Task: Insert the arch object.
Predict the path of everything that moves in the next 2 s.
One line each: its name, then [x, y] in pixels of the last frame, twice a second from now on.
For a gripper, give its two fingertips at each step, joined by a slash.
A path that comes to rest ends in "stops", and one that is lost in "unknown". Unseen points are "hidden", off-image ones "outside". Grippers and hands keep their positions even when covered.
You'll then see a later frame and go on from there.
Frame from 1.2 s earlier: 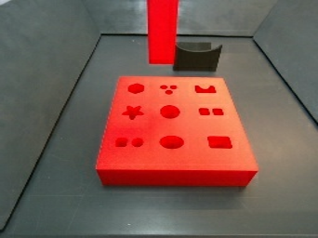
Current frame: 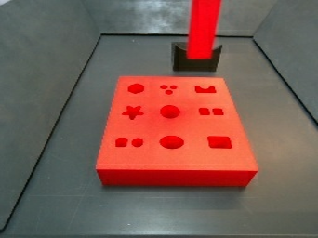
red arch peg: [204, 24] [213, 30] [223, 36] [219, 44] [214, 51]
robot gripper: outside outside [214, 20]/[243, 18] [208, 26]/[237, 24] [204, 31]/[232, 31]

